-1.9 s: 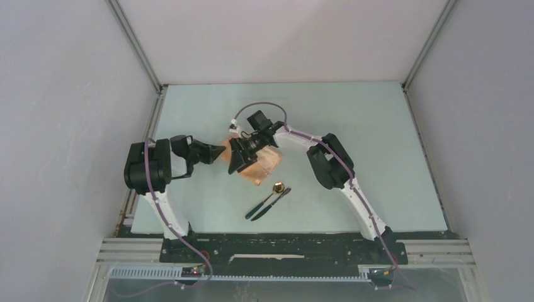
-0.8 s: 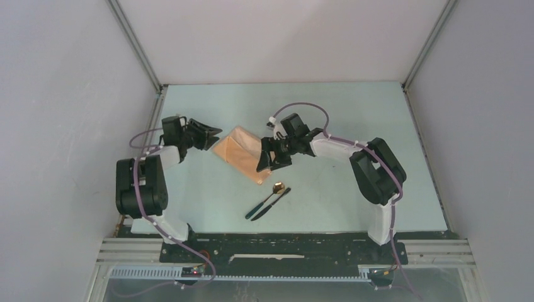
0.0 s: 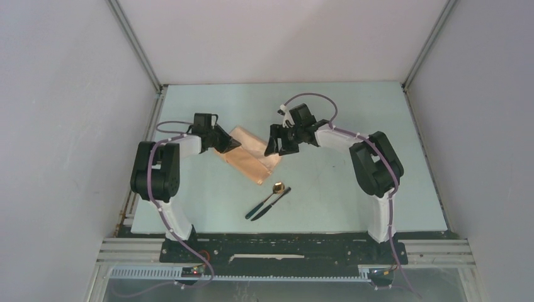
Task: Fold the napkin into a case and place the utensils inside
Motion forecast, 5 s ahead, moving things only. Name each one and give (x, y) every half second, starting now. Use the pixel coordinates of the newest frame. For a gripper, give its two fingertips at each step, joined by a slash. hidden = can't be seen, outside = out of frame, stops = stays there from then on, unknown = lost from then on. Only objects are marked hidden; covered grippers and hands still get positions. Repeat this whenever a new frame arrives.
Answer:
peach cloth napkin: (249, 155) (249, 155) (249, 155) (249, 155) (248, 155) (245, 156) (240, 160) (235, 163) stops
robot's left gripper: (240, 144)/(240, 144) (233, 145)/(233, 145) (229, 146)/(229, 146) (229, 144)/(232, 140) (236, 155)/(240, 149) (237, 157)/(238, 155) (236, 160)/(236, 160) (235, 159)/(235, 158) (224, 166)/(225, 165) (227, 177)/(227, 177) (227, 176)/(227, 176)
robot's right gripper: (266, 153)/(279, 154) (273, 155)/(284, 155) (272, 154)/(283, 155) (271, 154)/(281, 156) (272, 153)/(275, 154) (268, 156)/(268, 156) (254, 165)/(254, 165) (241, 174)/(241, 174) (240, 173)/(240, 173) (233, 178)/(233, 178) (231, 182)/(231, 182)

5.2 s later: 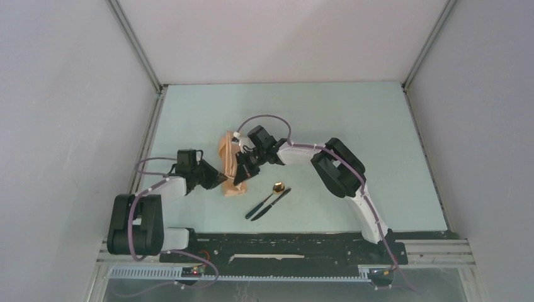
robot's left gripper: (226, 178)/(226, 177) (219, 155)/(228, 145) (229, 160)/(236, 154) (230, 163)/(237, 156) (231, 164)/(238, 157) (237, 163)/(237, 163) stops
robot's right gripper: (234, 184)/(234, 184) (236, 184)/(236, 184) (236, 184)/(236, 184) (236, 185)/(236, 185) (236, 185)/(236, 185) (235, 181)/(243, 179) (242, 132)/(252, 134) (233, 136)/(242, 137) (229, 136)/(238, 136) (229, 141)/(237, 140) (230, 143)/(239, 143)

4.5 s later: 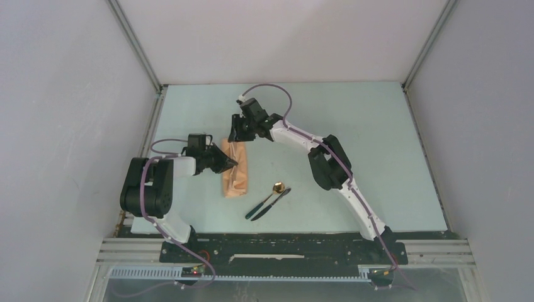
robot's left gripper: (236, 163)/(236, 163) (236, 164)/(236, 164) (236, 164)/(236, 164) (232, 164)/(235, 161) (232, 166)/(238, 158) (234, 165)/(236, 164) (235, 165)/(235, 165) (235, 164)/(235, 164) (235, 164)/(235, 164) (230, 168)/(237, 159) (210, 145)/(214, 143)

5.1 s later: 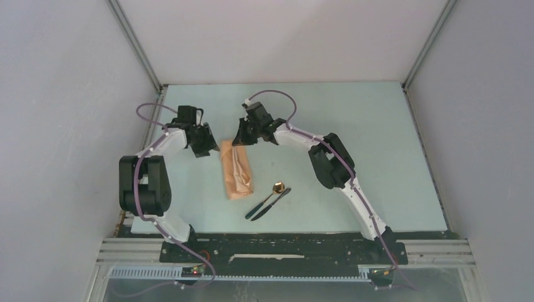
robot's left gripper: (210, 154)/(219, 149) (217, 155)/(225, 154) (217, 150)/(224, 150) (220, 150)/(225, 150) (222, 150)/(222, 150) (222, 149)/(222, 149) (223, 148)/(223, 148) (222, 149)/(222, 149) (220, 150)/(220, 150) (211, 157)/(217, 155) (213, 171)/(218, 166)
robot's right gripper: (233, 144)/(233, 144) (233, 144)/(233, 144) (231, 143)/(231, 143) (231, 144)/(231, 144) (232, 150)/(232, 150) (228, 157)/(228, 157) (227, 153)/(227, 153) (226, 154)/(226, 154) (222, 152)/(222, 152) stops

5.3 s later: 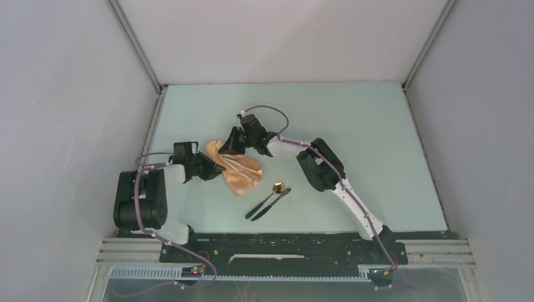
robot's left gripper: (224, 170)/(225, 169) (210, 167)/(215, 160) (214, 156)/(217, 155) (212, 157)/(216, 156) (214, 156)/(214, 156) (211, 157)/(211, 157) (208, 157)/(208, 157) (207, 158)/(207, 158) (210, 158)/(210, 158) (195, 149)/(200, 146) (200, 156)/(200, 156)
robot's right gripper: (219, 153)/(219, 153) (220, 155)/(220, 155) (220, 155)/(220, 155) (219, 156)/(219, 156) (219, 157)/(219, 157) (215, 158)/(215, 158) (210, 155)/(210, 155) (207, 156)/(207, 156) (206, 156)/(206, 156) (205, 158)/(206, 159) (205, 159)/(208, 161)

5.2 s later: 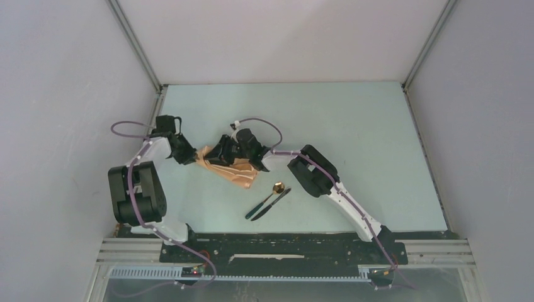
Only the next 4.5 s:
robot's right gripper: (204, 159)/(208, 162) (200, 157)/(206, 162) (197, 156)/(204, 160) (197, 156)/(204, 160) (198, 157)/(205, 161) (205, 162)/(214, 164) (201, 146)/(205, 146) (207, 155)/(210, 155) (209, 156)/(209, 156) (204, 159)/(204, 159)

